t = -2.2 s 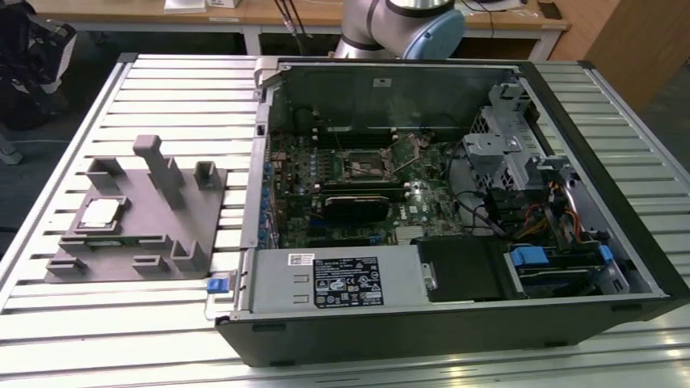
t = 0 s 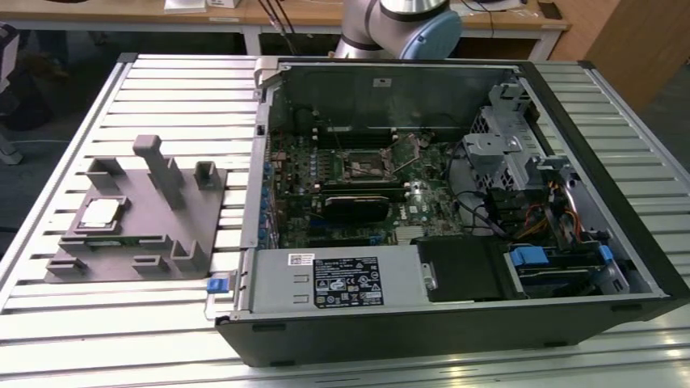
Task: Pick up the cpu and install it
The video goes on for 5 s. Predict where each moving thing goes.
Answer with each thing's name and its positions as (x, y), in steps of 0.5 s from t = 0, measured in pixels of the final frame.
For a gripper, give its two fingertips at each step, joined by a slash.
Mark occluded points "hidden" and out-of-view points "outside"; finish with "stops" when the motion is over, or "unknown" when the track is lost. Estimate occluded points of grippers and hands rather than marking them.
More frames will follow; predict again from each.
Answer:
gripper: (18, 117)/(17, 117) (18, 118)/(18, 118) (19, 119)/(19, 119) (21, 122)/(20, 122) (22, 124)/(22, 124) (23, 125)/(23, 125) (24, 126)/(23, 126) (24, 126)/(24, 126) (25, 127)/(25, 127) (27, 129)/(26, 129) (29, 131)/(28, 131)

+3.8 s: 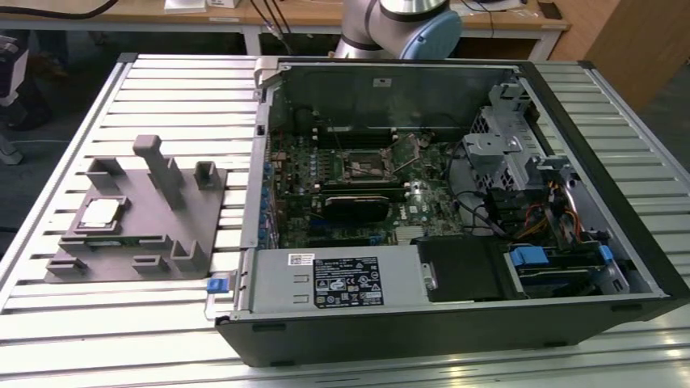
gripper: (25, 127)/(24, 127) (26, 128)/(25, 128) (28, 131)/(28, 131) (35, 132)/(24, 132) (44, 135)/(18, 135) (57, 140)/(11, 139) (60, 146)/(14, 145) (63, 150)/(18, 149) stops

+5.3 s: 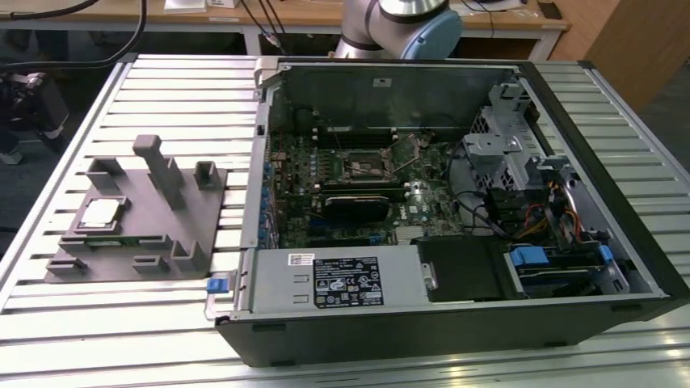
gripper: (66, 155)/(21, 153) (66, 156)/(22, 155) (66, 158)/(21, 156) (65, 162)/(20, 159) (67, 165)/(23, 163) (70, 168)/(25, 168) (73, 170)/(28, 170) (73, 171)/(28, 171) stops

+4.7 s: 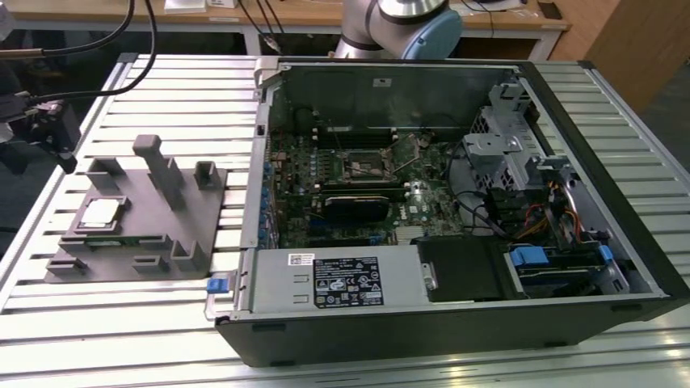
gripper: (76, 173)/(31, 174) (77, 174)/(32, 175) (77, 175)/(33, 176) (78, 176)/(34, 177) (82, 180)/(39, 182) (89, 184)/(47, 185) (93, 188)/(51, 189) (96, 191)/(54, 192) (98, 192)/(57, 193) stops

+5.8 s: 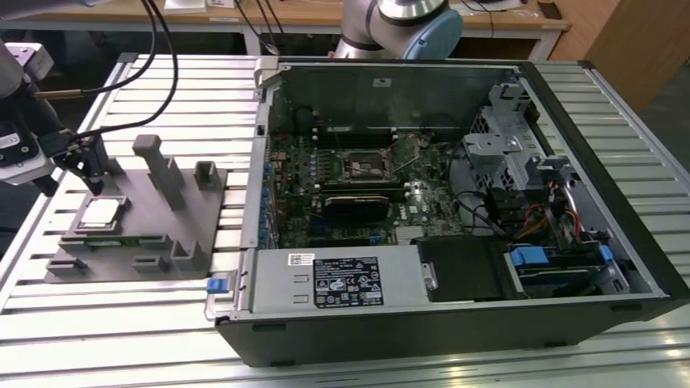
gripper: (102, 194)/(61, 195) (103, 194)/(62, 196) (104, 195)/(63, 196) (104, 195)/(63, 197) (105, 196)/(64, 197) (106, 197)/(65, 198) (107, 198)/(67, 200) (109, 200)/(69, 201) stops

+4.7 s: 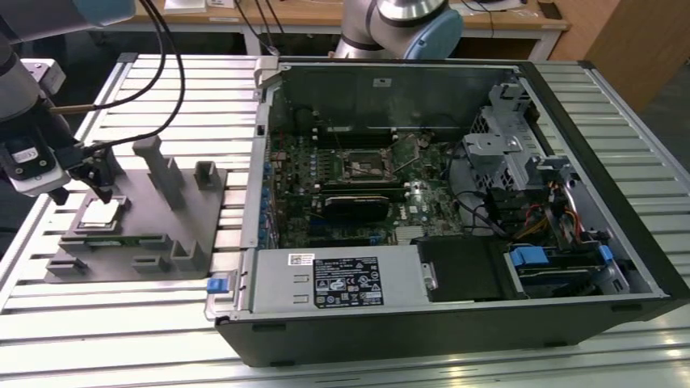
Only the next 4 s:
gripper: (111, 202)/(71, 204) (112, 203)/(72, 204) (114, 203)/(70, 205) (115, 204)/(70, 205) (116, 205)/(72, 207) (119, 207)/(75, 209) (120, 209)/(77, 211) stops

